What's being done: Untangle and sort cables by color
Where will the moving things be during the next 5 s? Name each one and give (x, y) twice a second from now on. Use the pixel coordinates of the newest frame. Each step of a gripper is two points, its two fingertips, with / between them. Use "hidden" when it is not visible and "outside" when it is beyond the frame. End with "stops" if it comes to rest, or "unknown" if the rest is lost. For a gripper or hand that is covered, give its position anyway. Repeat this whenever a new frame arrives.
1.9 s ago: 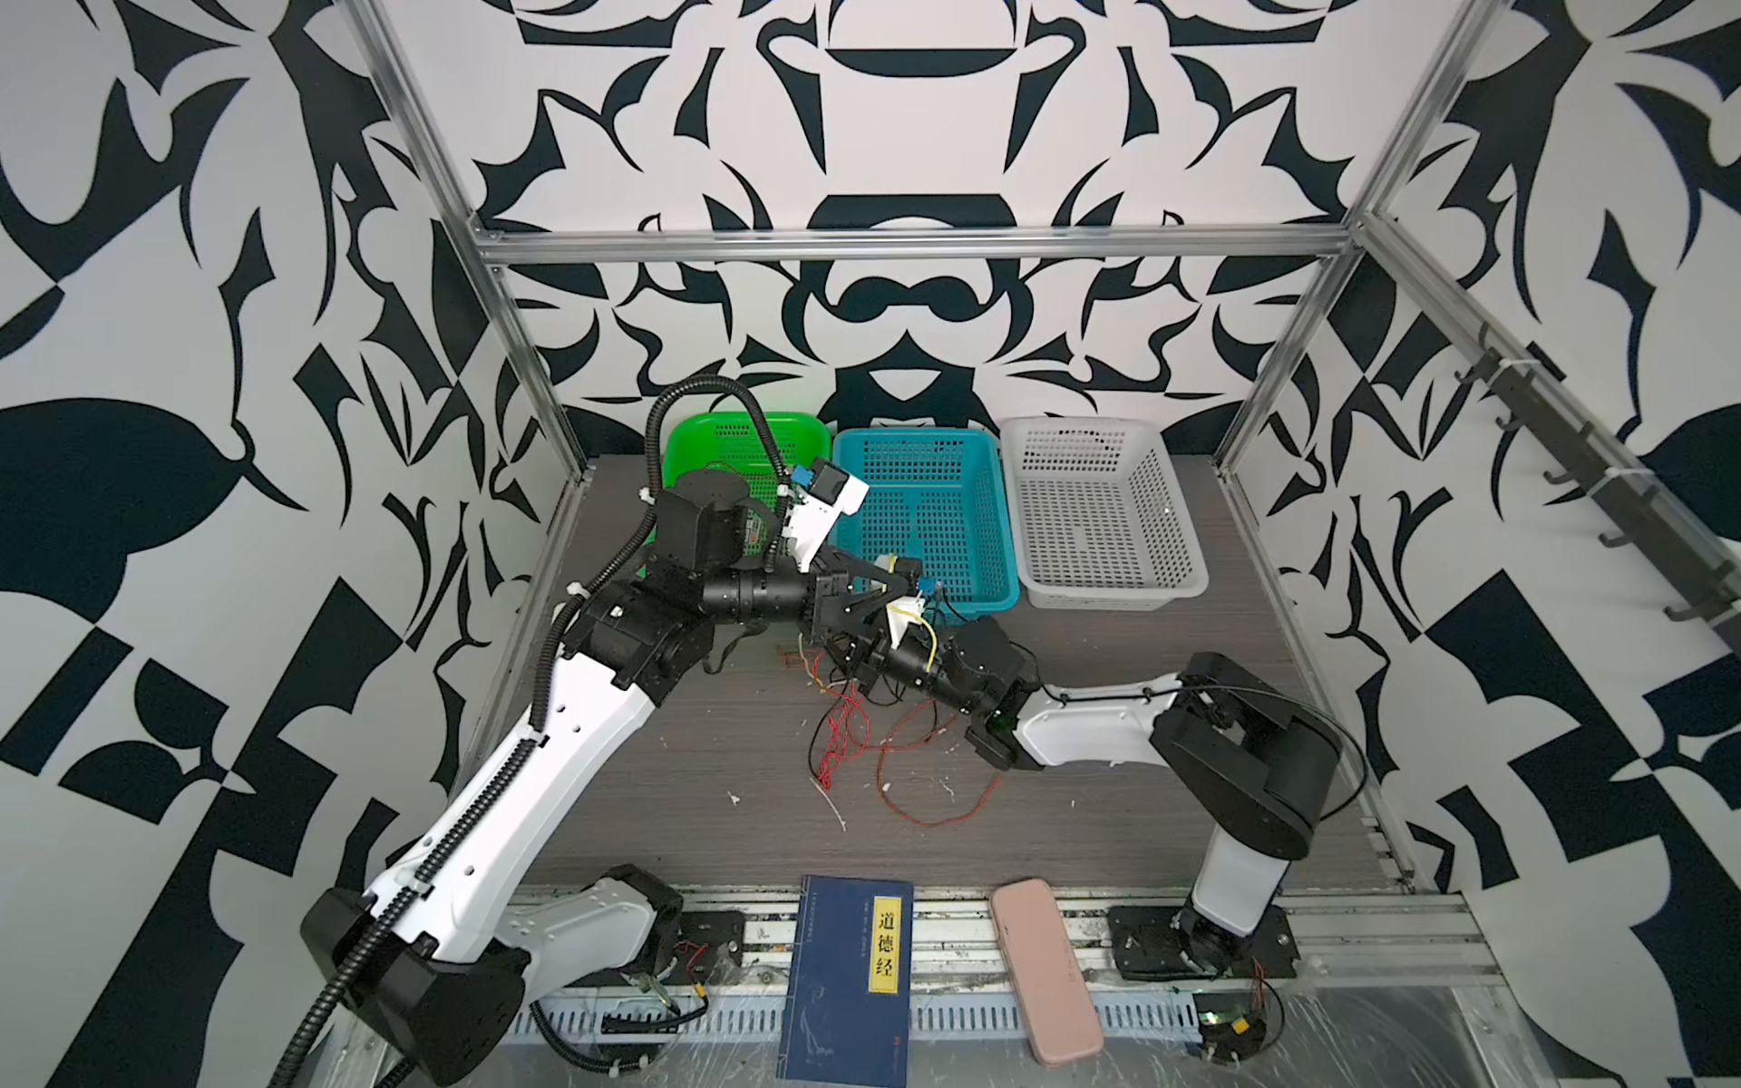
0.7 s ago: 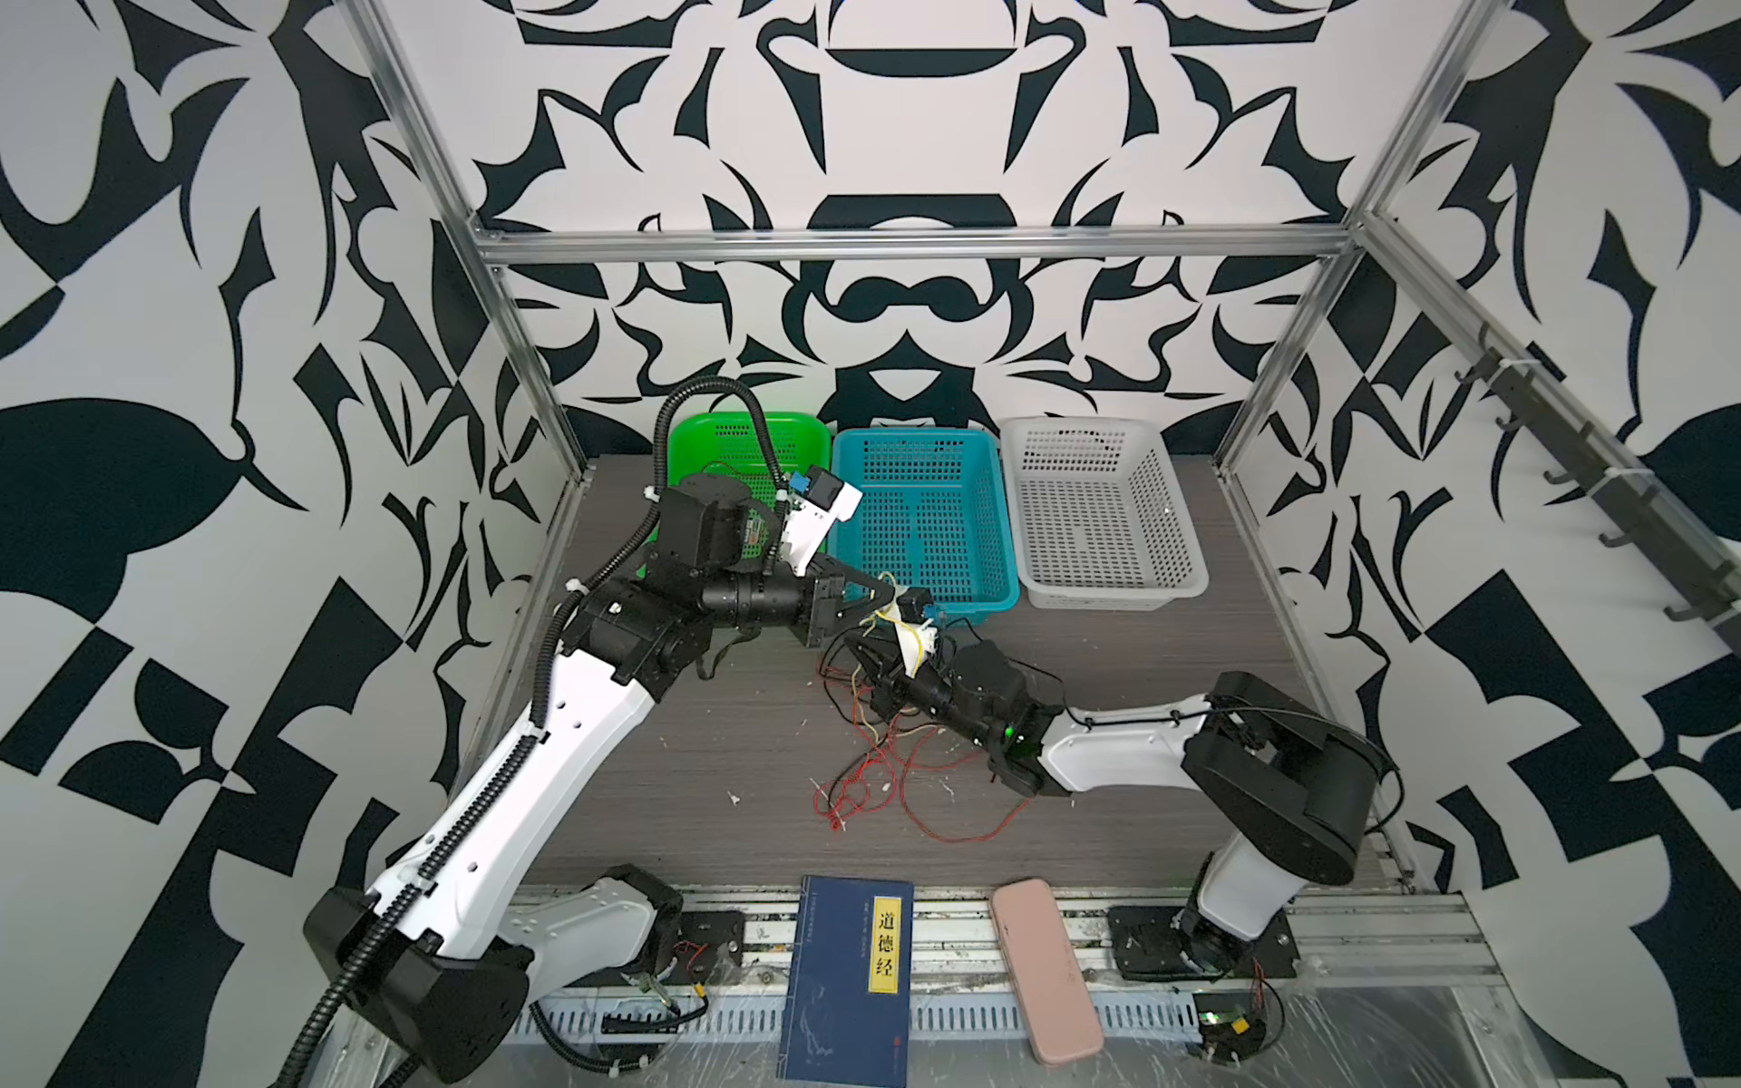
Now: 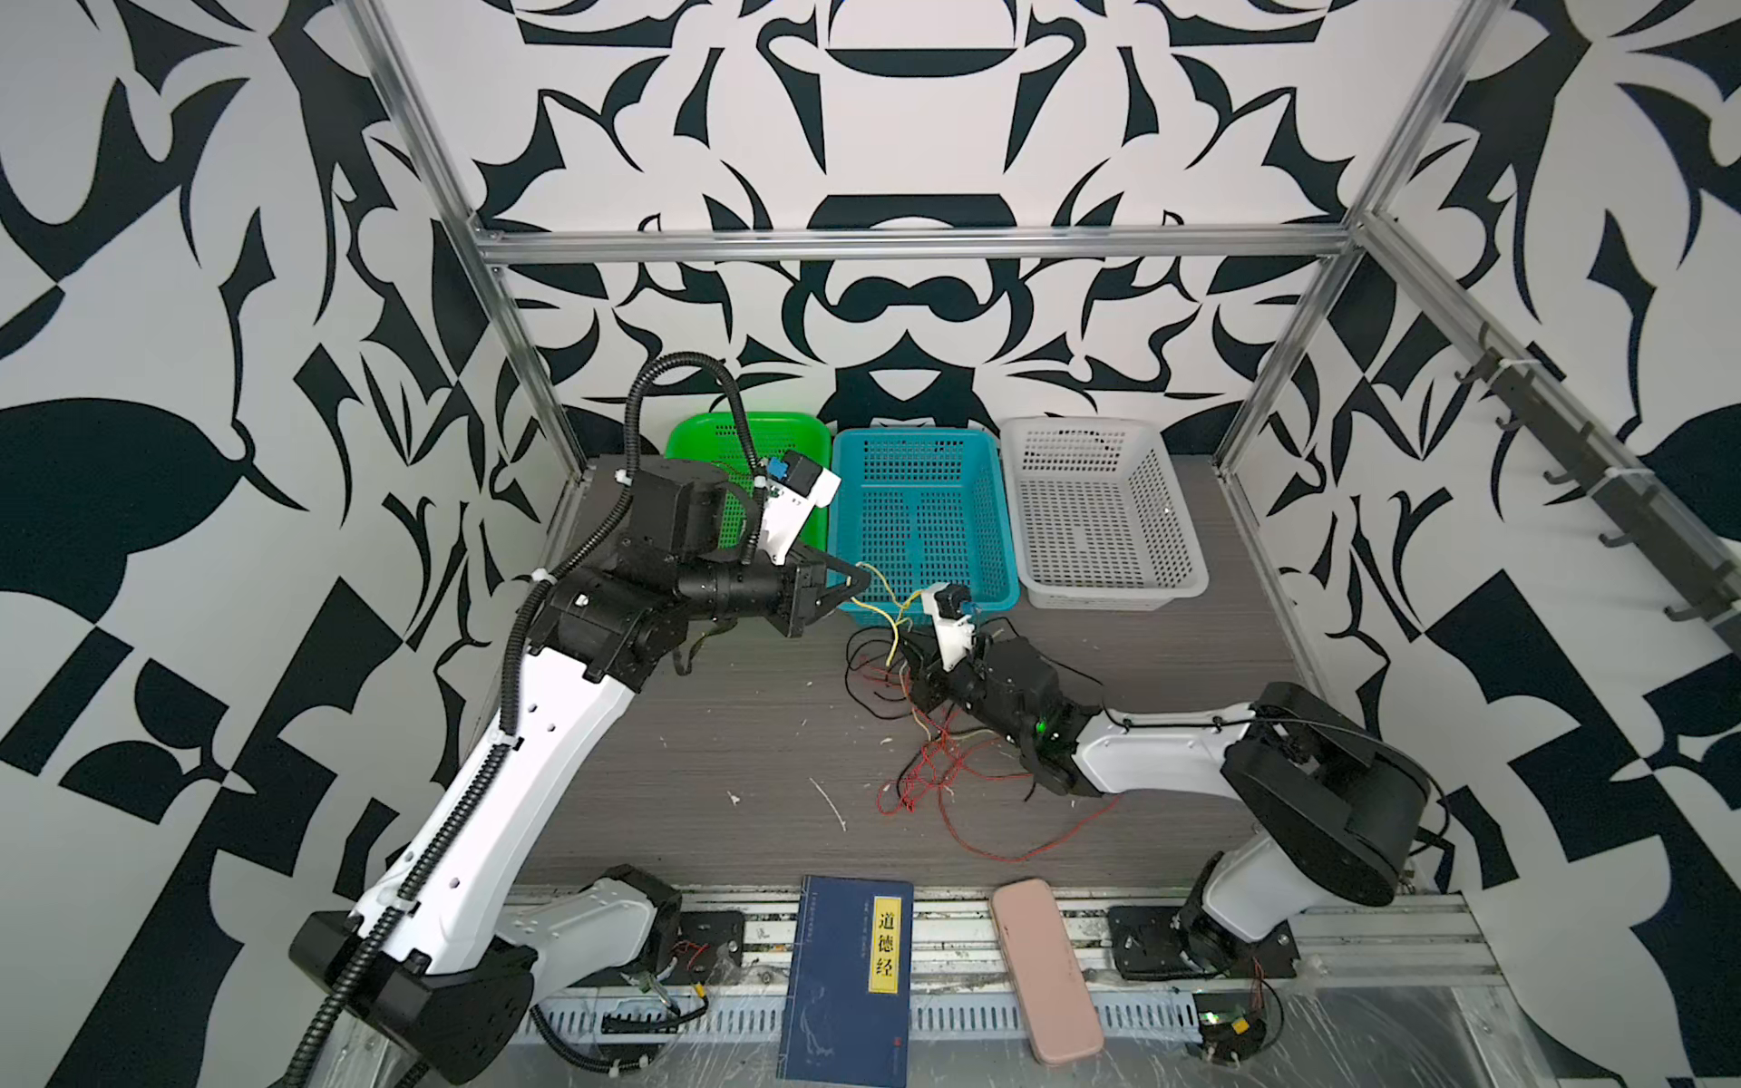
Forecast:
short yellow cable: (889, 604) (874, 590) (875, 585) (821, 539) (833, 494) (871, 458) (915, 467) (915, 495) (916, 512) stops
bright red cable: (922, 767) (952, 763) (975, 766) stops
long orange-red cable: (1009, 797) (1048, 811) (1060, 813) stops
black cable: (903, 694) (917, 691) (924, 693) (929, 694) stops
left gripper: (868, 574)/(868, 582) (845, 556)/(845, 564) (843, 550)/(843, 558) (802, 501)/(802, 510) (819, 456)/(819, 464) (859, 416)/(859, 424) (906, 414)/(906, 422) (924, 445)/(924, 452) (935, 482)/(933, 489) (940, 484)/(927, 507) (900, 536)/(880, 569)
right gripper: (906, 656)/(900, 664) (926, 658)/(921, 666) (935, 658)/(929, 666) (921, 669)/(915, 677) (906, 672)/(903, 684) (912, 662)/(916, 684) (987, 635)/(1007, 679) (1029, 647)/(1050, 695) (1031, 656)/(1050, 702) (1019, 659)/(1038, 704) (1001, 666)/(1022, 706)

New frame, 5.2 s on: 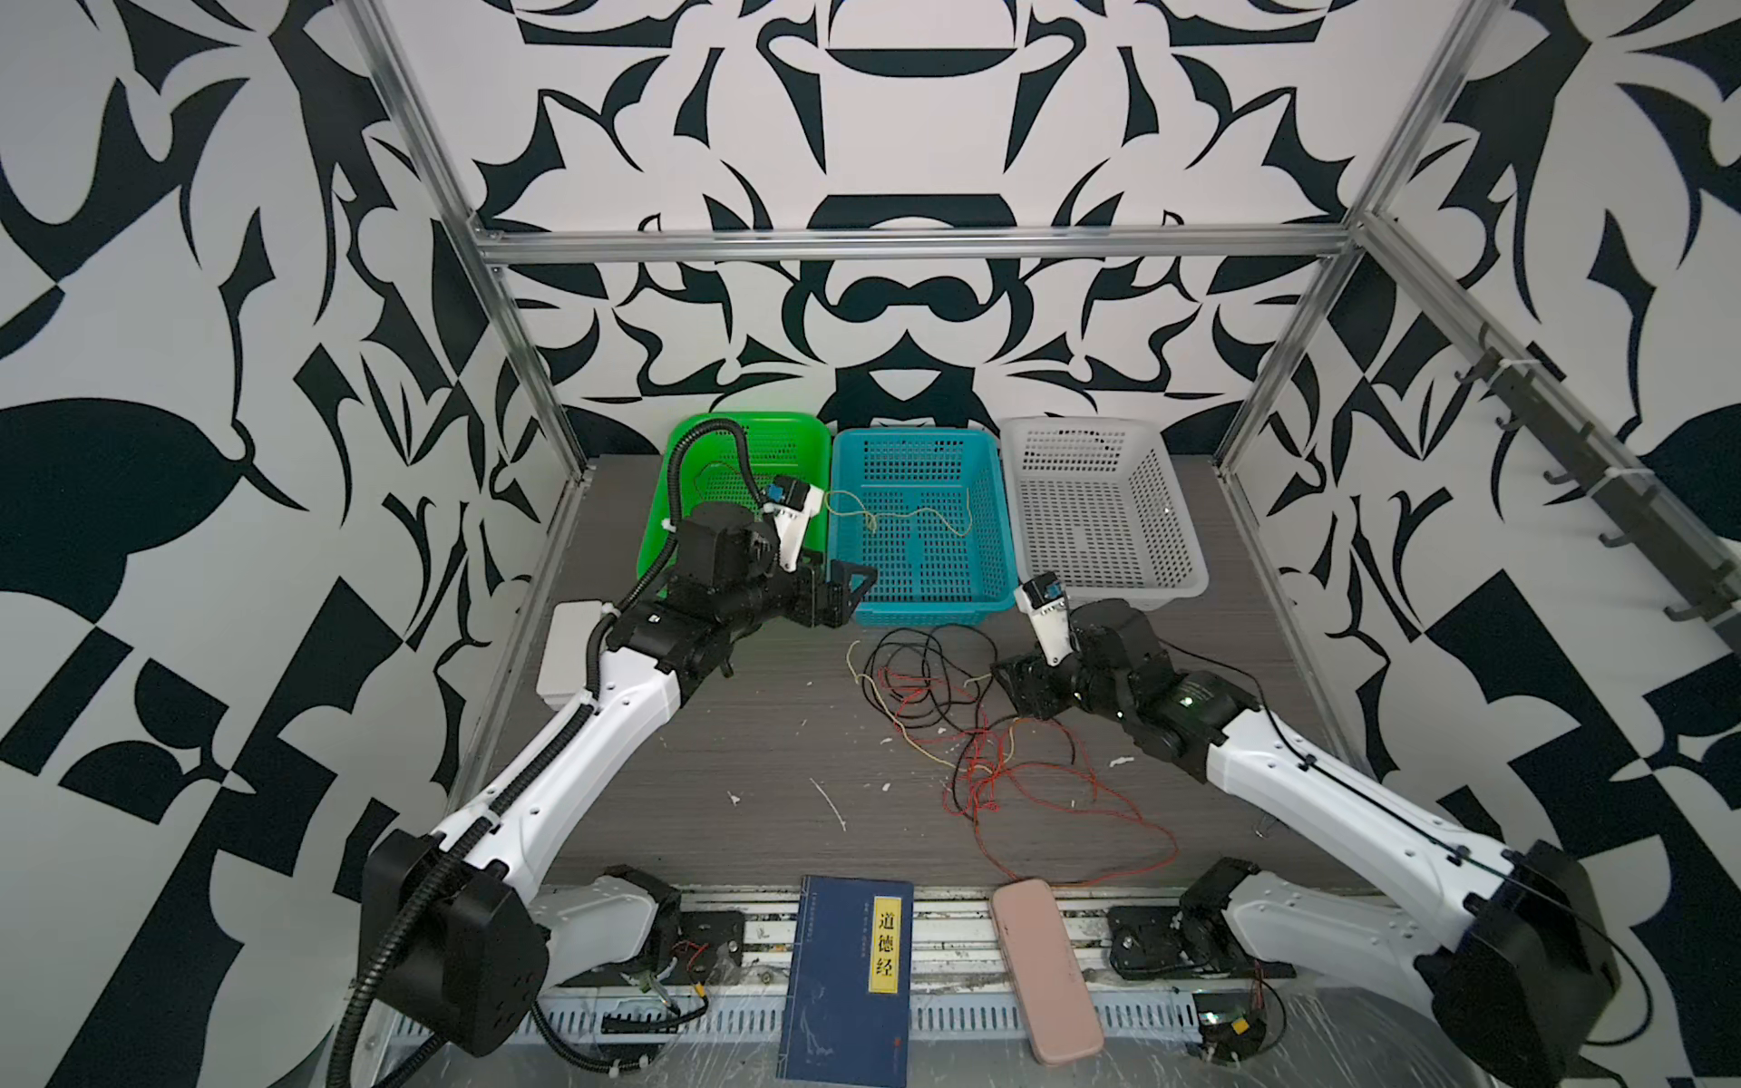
left gripper: (876, 571)/(854, 607) (884, 471)/(862, 511) (909, 528)/(873, 549) (910, 522)/(878, 541) (910, 516)/(883, 532) (919, 514)/(894, 527) (946, 527)/(921, 541) (933, 531)/(907, 552) (934, 495)/(906, 533) (883, 619)/(867, 656) (870, 698)/(861, 718)

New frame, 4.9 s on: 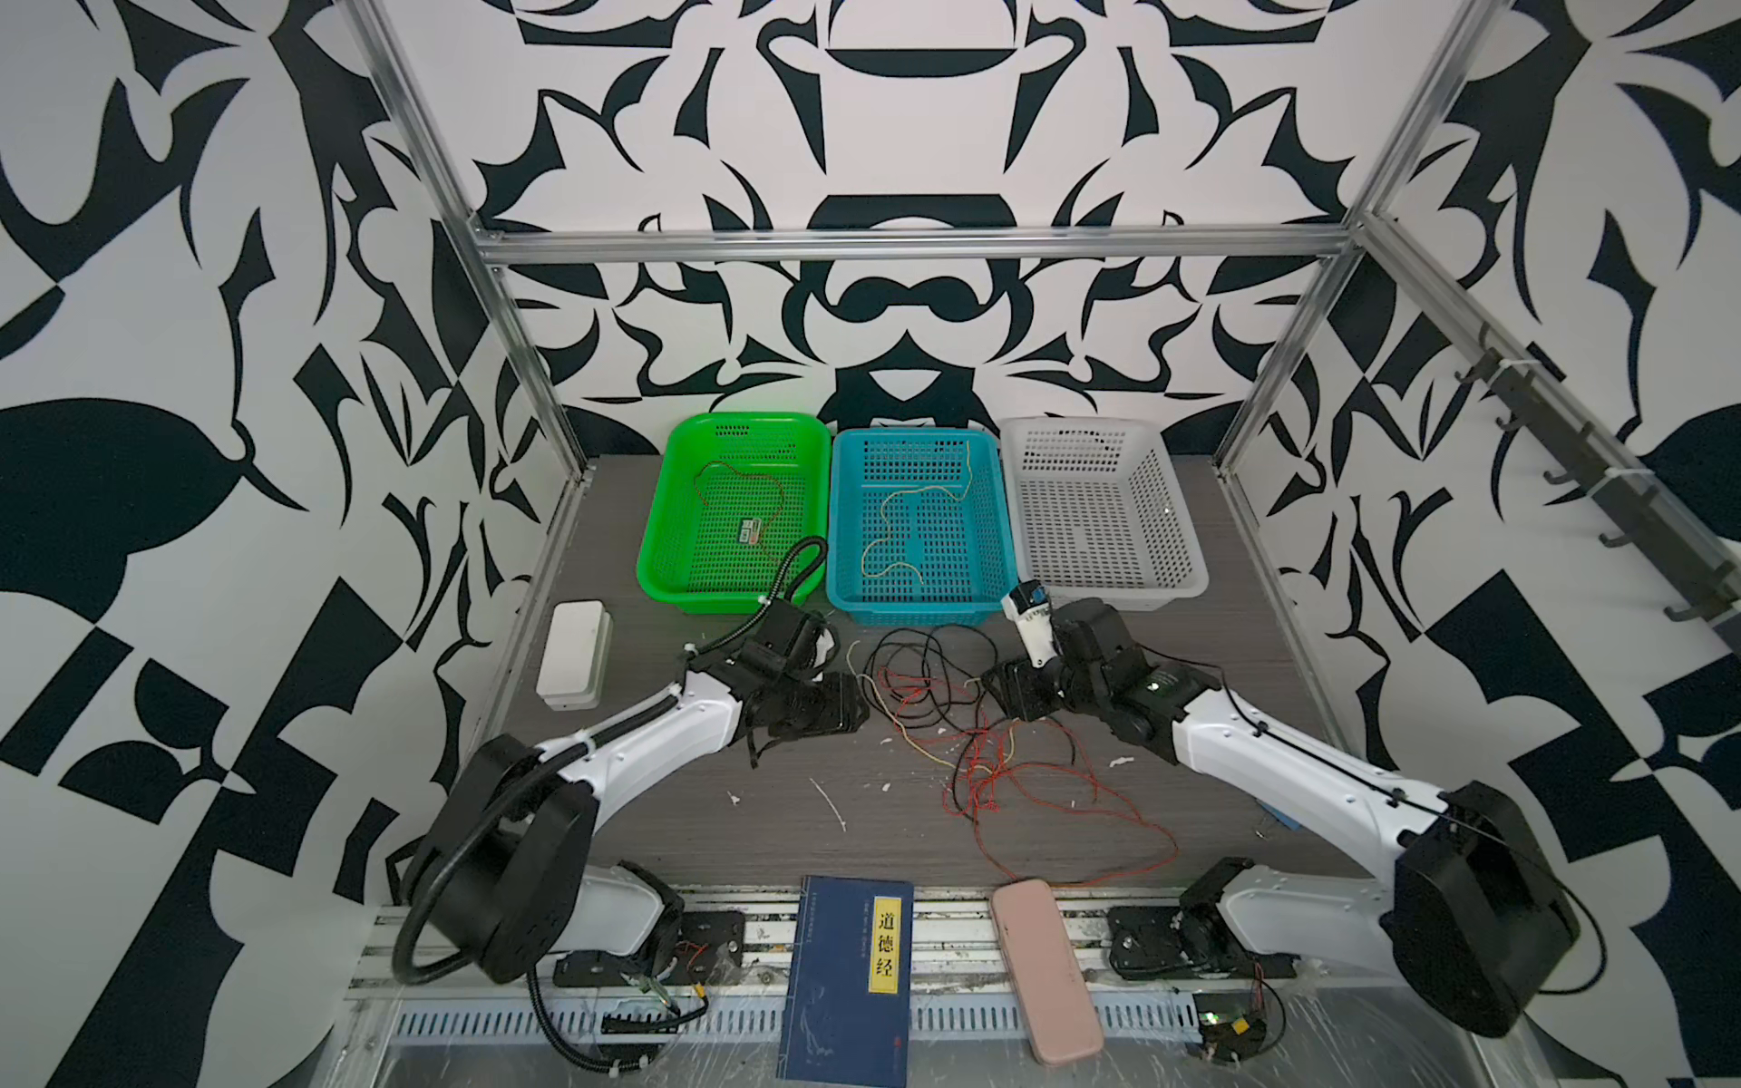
long yellow cable: (919, 710) (919, 710) (925, 707) (900, 661) (885, 639) (882, 621) (881, 602) (856, 589) (817, 561) (795, 528) (835, 444)
bright red cable: (985, 770) (985, 770) (985, 767) (955, 715) (938, 703) (926, 697) (934, 709) (964, 725) (977, 731) stops
left gripper: (868, 704)/(857, 726) (881, 672)/(876, 685) (876, 666)/(873, 675) (860, 604)/(857, 612) (839, 572)/(838, 580) (828, 553)/(828, 561) (826, 548)/(826, 556) (804, 525)/(804, 533) (763, 494)/(763, 502) (725, 441)/(725, 449) (753, 367)/(753, 375)
right gripper: (985, 677)/(1004, 713) (985, 675)/(1004, 710) (985, 675)/(1004, 710) (979, 688)/(1001, 721) (927, 651)/(952, 680) (868, 628)/(890, 649) (835, 632)/(846, 642) (858, 640)/(866, 648) (880, 640)/(888, 648) (923, 650)/(940, 669) (994, 616)/(1024, 664)

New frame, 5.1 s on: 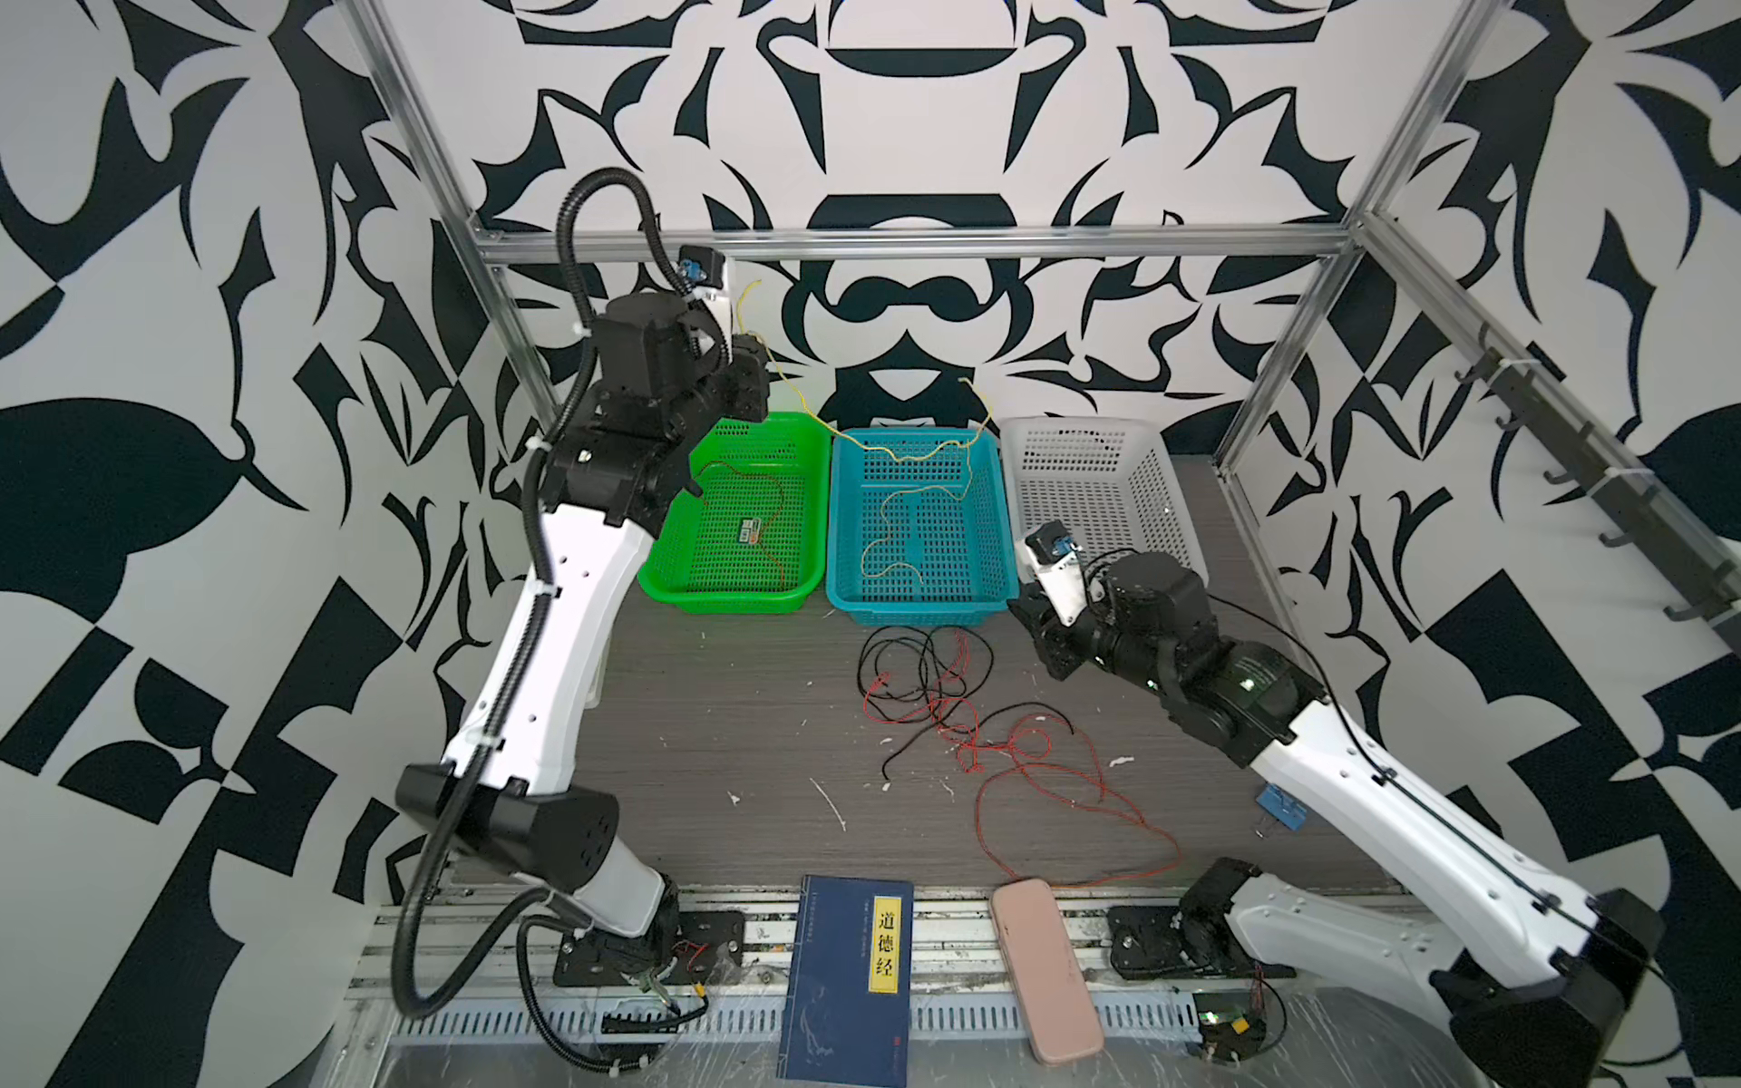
long yellow cable: (846, 424) (906, 473) (925, 492) (918, 533) stops
left gripper: (762, 351)/(762, 359) (860, 367)/(860, 375) (917, 419)/(914, 427) (954, 502)/(944, 513) (935, 494)/(908, 531) (913, 491)/(890, 532) (873, 530)/(856, 561) (845, 579)/(836, 605) (857, 570)/(851, 588) (886, 551)/(869, 578) (900, 617)/(869, 655)
right gripper: (1009, 607)/(1042, 661) (1023, 628)/(1055, 683) (1026, 639)/(1058, 694) (1027, 642)/(1057, 696) (1020, 643)/(1051, 696) (1007, 643)/(1040, 692) (995, 629)/(1032, 677) (991, 631)/(1026, 677) (993, 631)/(1028, 677) (986, 640)/(1022, 684) (979, 648)/(1009, 689)

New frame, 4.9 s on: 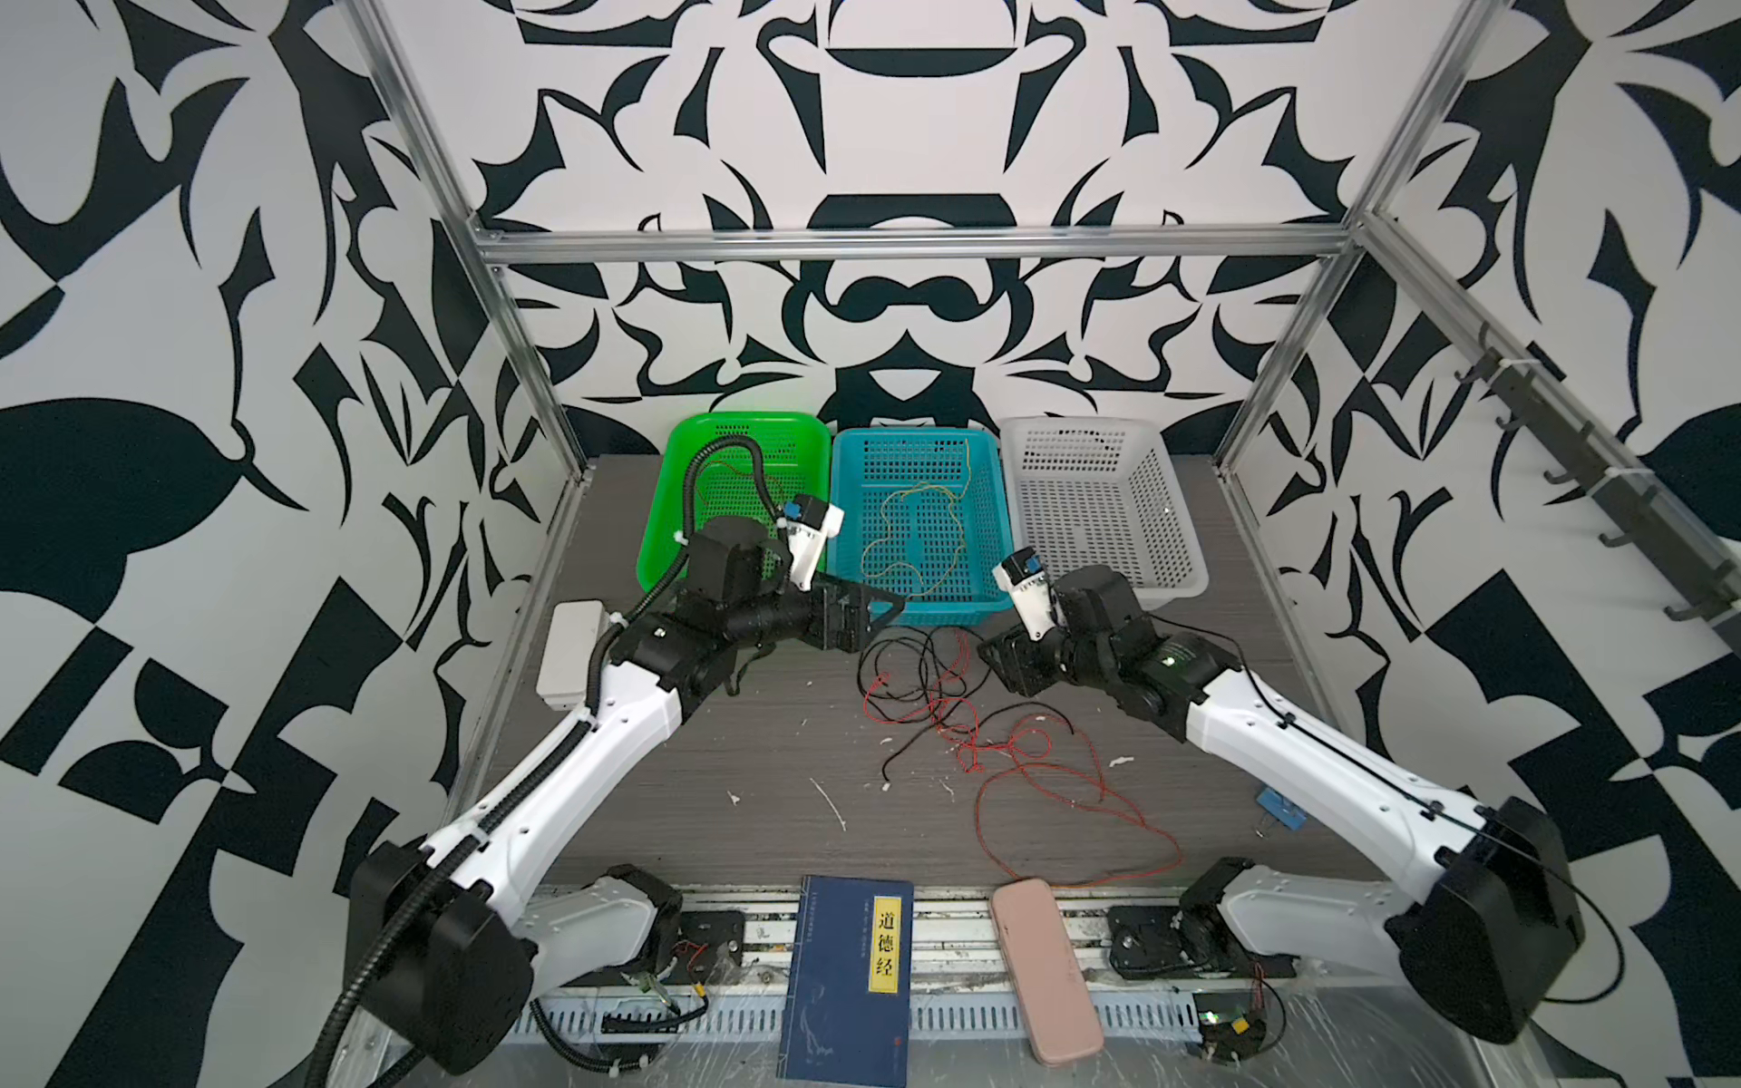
short red cable: (917, 677) (917, 677) (917, 677) (919, 677) (926, 675) (927, 665) (925, 650) (927, 631) (924, 624) (917, 630) (911, 612)
bright red cable: (979, 734) (979, 734) (979, 734) (977, 734) (980, 714) (963, 683) (950, 668) (953, 665) (945, 674) (927, 694) (915, 740)
left gripper: (903, 601)/(870, 639) (876, 721)/(857, 756) (876, 696)/(862, 721) (876, 696)/(867, 709) (875, 696)/(870, 704) (868, 681)/(863, 689) (856, 656)/(851, 664) (864, 638)/(858, 646) (868, 627)/(862, 635) (866, 627)/(861, 635) (861, 615)/(856, 623)
right gripper: (979, 647)/(1009, 688) (979, 656)/(1009, 694) (979, 658)/(1009, 696) (984, 663)/(1012, 701) (985, 664)/(1012, 702) (982, 666)/(1010, 702) (961, 662)/(992, 693) (914, 626)/(948, 649) (883, 610)/(911, 628) (875, 620)/(889, 632) (875, 617)/(883, 626)

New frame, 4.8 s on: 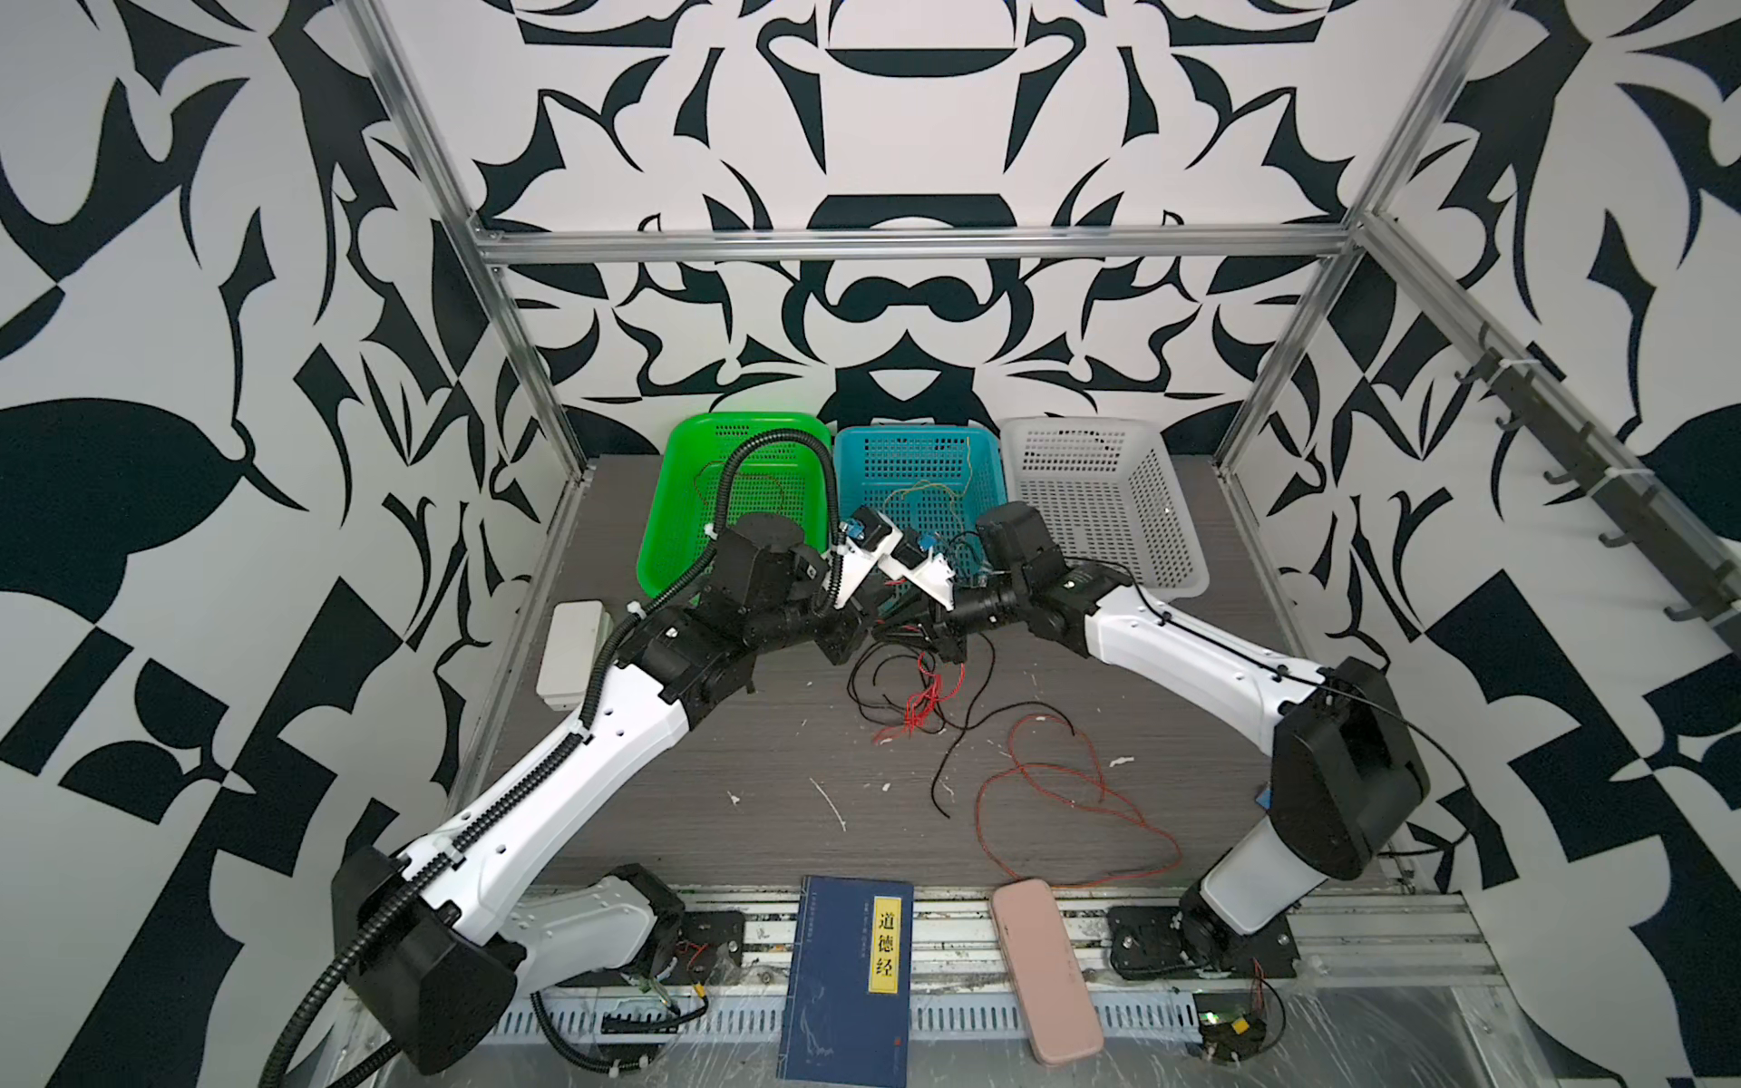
short red cable: (914, 631) (907, 586) (882, 480) (840, 460) (754, 457) (755, 497) (741, 510) stops
bright red cable: (919, 704) (911, 776) stops
left gripper: (865, 628)/(860, 636) (854, 593)/(849, 601) (812, 469)/(806, 478) (785, 453)/(779, 461) (721, 430)/(718, 438) (733, 455)/(730, 465) (740, 444)/(739, 477) (831, 517)/(820, 553) (964, 639)/(937, 666) (1064, 740)/(1026, 757) (1066, 766)/(1037, 778)
right gripper: (873, 626)/(881, 634) (879, 613)/(887, 621) (921, 659)/(933, 670) (940, 629)/(964, 651) (958, 636)/(987, 664) (966, 654)/(998, 681) (983, 662)/(1012, 693) (1026, 652)/(1048, 687) (1081, 635)/(1093, 674) (1127, 622)/(1131, 664) (1142, 621)/(1142, 667)

